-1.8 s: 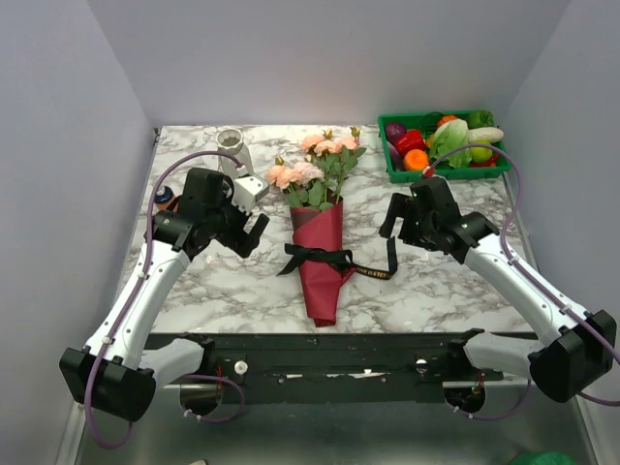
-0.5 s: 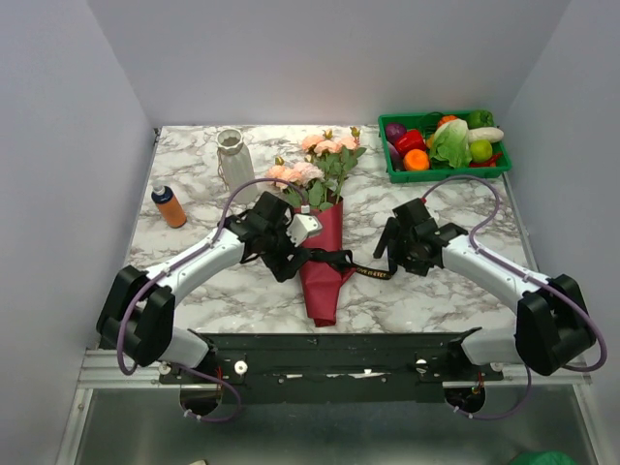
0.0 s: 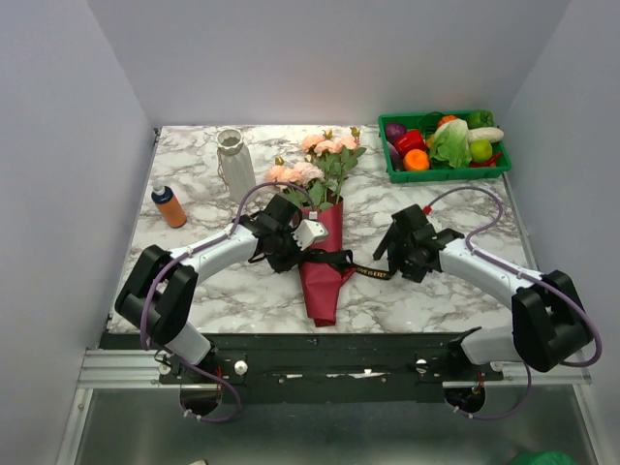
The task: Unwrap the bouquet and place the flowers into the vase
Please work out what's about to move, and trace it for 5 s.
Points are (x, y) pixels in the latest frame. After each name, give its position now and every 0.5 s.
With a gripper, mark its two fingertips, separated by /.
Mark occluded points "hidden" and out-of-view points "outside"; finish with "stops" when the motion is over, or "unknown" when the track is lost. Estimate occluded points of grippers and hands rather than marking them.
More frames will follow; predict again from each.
red and brown wrapping paper: (321, 259) (321, 259) (321, 259) (321, 259) (321, 259) (321, 259) (321, 259) (321, 259) (321, 257) (321, 252) (320, 245)
robot's left gripper: (288, 266)/(290, 269) (288, 264)/(289, 265) (287, 264)/(288, 265) (250, 233)/(250, 233) (155, 229)/(167, 232) (210, 214)/(237, 236) (227, 220)/(253, 239) (214, 227)/(242, 242) stops
robot's right gripper: (378, 257)/(403, 274) (379, 262)/(392, 273) (385, 269)/(385, 269) (439, 222)/(439, 222) (487, 213)/(497, 228) (400, 204)/(434, 211) (316, 314)/(336, 282) (308, 342)/(319, 308) (317, 325)/(329, 296) (319, 309)/(332, 284) (318, 282)/(318, 282)

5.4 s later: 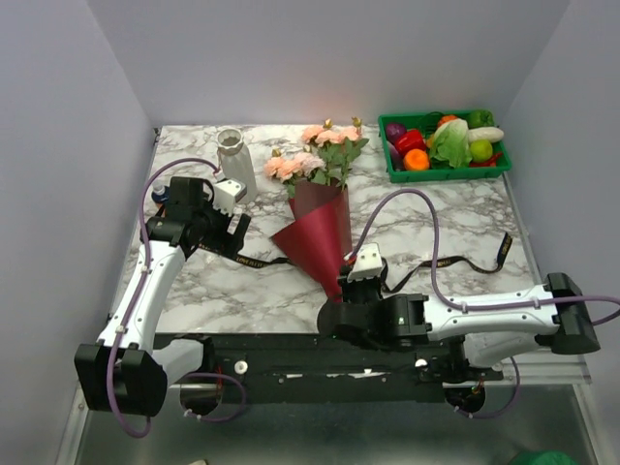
red and brown wrapping paper: (316, 239) (348, 239) (357, 245) (362, 248) (362, 248) (360, 249) (346, 250) (326, 253) (326, 260) stops
robot's left gripper: (214, 230)/(242, 245) (216, 230)/(244, 245) (216, 221)/(244, 237) (213, 217)/(242, 233) (207, 196)/(238, 212) (204, 194)/(236, 209) (200, 192)/(233, 207) (180, 177)/(217, 190) (251, 205)/(272, 222) (279, 227)/(293, 240) (280, 222)/(292, 233)
robot's right gripper: (346, 266)/(357, 264) (341, 285)/(365, 283) (391, 230)/(416, 242) (381, 238)/(400, 249) (382, 247)/(397, 256) (377, 236)/(377, 236) (290, 261)/(290, 261) (249, 288)/(267, 271) (333, 195)/(353, 187) (351, 196)/(368, 192) (351, 198)/(366, 196)

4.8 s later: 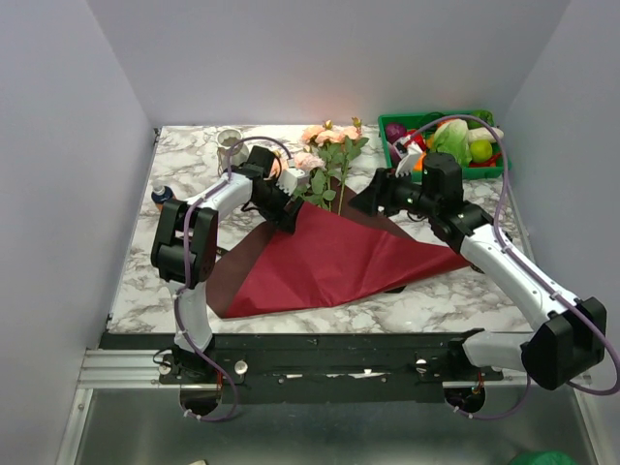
red and brown wrapping paper: (326, 260) (326, 260) (326, 257) (331, 260) (335, 303) (335, 310) stops
long peach rose stem: (343, 191) (343, 191) (343, 191) (343, 191) (343, 191) (343, 191) (346, 192) (353, 139) (311, 62) (287, 34) (281, 31)
robot's left gripper: (278, 219)/(294, 232) (287, 235)/(288, 236) (295, 225)/(295, 225) (301, 305)/(301, 306) (290, 325)/(269, 362) (267, 190)/(284, 225) (204, 148)/(236, 162) (178, 168)/(212, 174) (166, 194)/(198, 195) (169, 199)/(200, 202) (170, 199)/(201, 204)
robot's right gripper: (350, 201)/(365, 197) (350, 187)/(366, 187) (351, 170)/(368, 171) (354, 168)/(372, 168) (350, 178)/(366, 178) (339, 191)/(350, 190) (343, 192)/(343, 192) (352, 156)/(352, 156) (304, 54)/(304, 54) (277, 18)/(277, 18) (276, 14)/(276, 14)

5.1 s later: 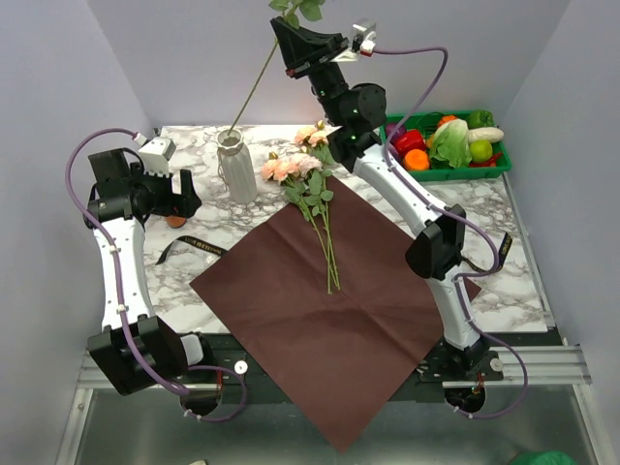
long peach rose stem: (281, 31) (271, 42) (251, 68) (255, 87) (258, 99) stops
pale pink rose stem: (317, 211) (317, 211) (317, 211) (317, 211) (317, 211) (317, 211) (316, 211) (313, 212) (309, 220) stops
robot's left gripper: (169, 196)/(200, 201) (169, 195)/(201, 201) (170, 195)/(201, 201) (171, 195)/(202, 200) (171, 194)/(203, 198) (172, 190)/(203, 194) (179, 190)/(208, 194) (188, 193)/(216, 198) (194, 202)/(221, 209) (198, 205)/(225, 213) (196, 208)/(224, 216)
robot's right gripper: (274, 19)/(274, 19) (258, 50)/(258, 50) (227, 98)/(235, 91) (240, 143)/(259, 125) (315, 189)/(327, 184) (325, 201)/(334, 198) (319, 207)/(327, 205) (317, 206)/(323, 204) (310, 218)/(320, 214) (308, 219)/(321, 213) (306, 218)/(315, 214)

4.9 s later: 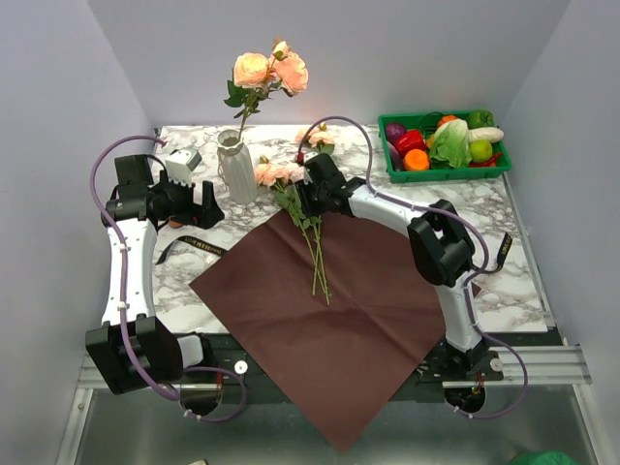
long peach rose stem: (258, 102) (258, 102) (258, 102) (258, 102) (258, 102) (258, 99) (260, 91) (263, 83) (266, 81) (263, 86) (263, 94)
pale pink rose stem: (308, 223) (308, 221) (303, 213) (282, 229) (217, 112) (198, 73) (203, 82) (209, 101) (214, 123) (211, 127) (209, 128)
robot's left gripper: (196, 206)/(224, 215) (195, 209)/(223, 217) (185, 189)/(214, 197) (146, 176)/(175, 176) (141, 180)/(169, 178) (145, 188)/(171, 185) stops
robot's right gripper: (303, 211)/(313, 207) (310, 216)/(310, 216) (318, 185)/(318, 185) (282, 231)/(282, 231) (225, 103)/(225, 103) (200, 85)/(200, 85) (206, 98)/(206, 98) (215, 112)/(215, 112) (208, 131)/(231, 106) (264, 194)/(286, 172) (297, 223)/(317, 213)

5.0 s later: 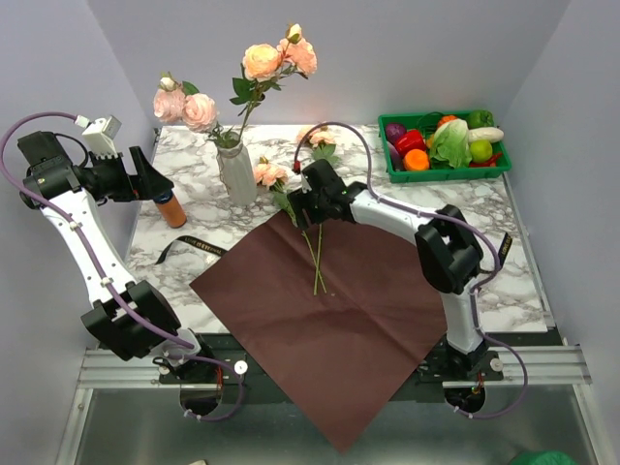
red and brown wrapping paper: (335, 310) (335, 310) (335, 310) (342, 318) stops
peach rose stem with large blooms: (293, 214) (293, 214) (293, 214) (303, 222) (304, 217) (270, 167) (257, 85) (219, 65) (221, 65) (235, 66) (249, 68)
robot's right gripper: (297, 223)/(317, 213) (295, 221)/(312, 211) (290, 219)/(298, 216) (300, 224)/(300, 224) (309, 216)/(309, 216) (287, 191)/(287, 191) (254, 88)/(254, 88) (220, 83)/(220, 83) (226, 89)/(226, 89) (228, 99)/(228, 99) (240, 76)/(240, 76)

